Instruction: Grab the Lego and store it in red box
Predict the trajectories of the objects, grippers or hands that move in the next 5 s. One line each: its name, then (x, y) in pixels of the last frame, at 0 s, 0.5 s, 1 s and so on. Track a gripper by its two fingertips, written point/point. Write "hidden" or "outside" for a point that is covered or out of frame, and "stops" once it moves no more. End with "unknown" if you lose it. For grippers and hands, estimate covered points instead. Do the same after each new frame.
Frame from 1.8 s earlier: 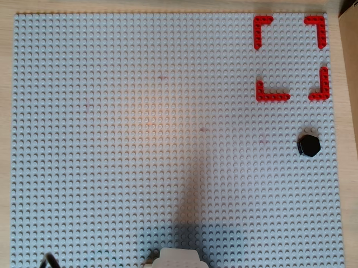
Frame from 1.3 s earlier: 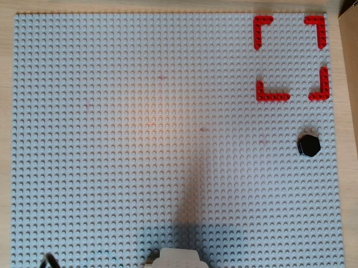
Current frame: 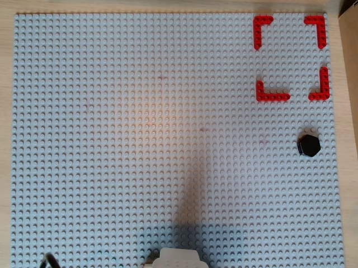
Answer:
white robot gripper: outside outside outside outside outside outside (299, 146)/(316, 154) (309, 138)/(328, 156) (316, 132)/(336, 158) (308, 134)/(328, 158) (300, 135)/(320, 157)

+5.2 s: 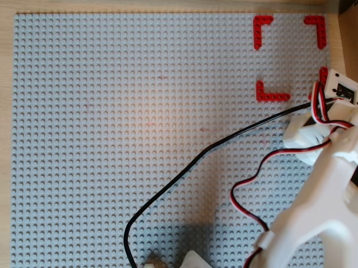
brown cardboard box: (351, 59) (353, 49) (354, 45) stops
white robot gripper: (296, 136)/(317, 156) (308, 133)/(328, 155) (311, 134)/(331, 155) (309, 136)/(329, 156) (308, 136)/(329, 155) (308, 136)/(329, 153) (308, 137)/(329, 152) (309, 138)/(329, 152) (309, 140)/(330, 153) (298, 122)/(320, 134) (287, 104)/(310, 116)

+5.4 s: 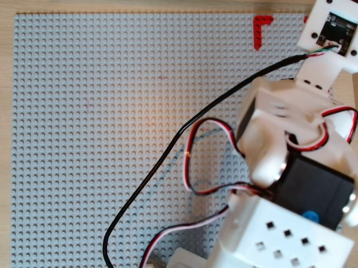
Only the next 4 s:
white robot gripper: (278, 90)/(302, 101) (287, 77)/(310, 88) (295, 64)/(317, 75) (302, 54)/(323, 65) outside outside outside outside outside

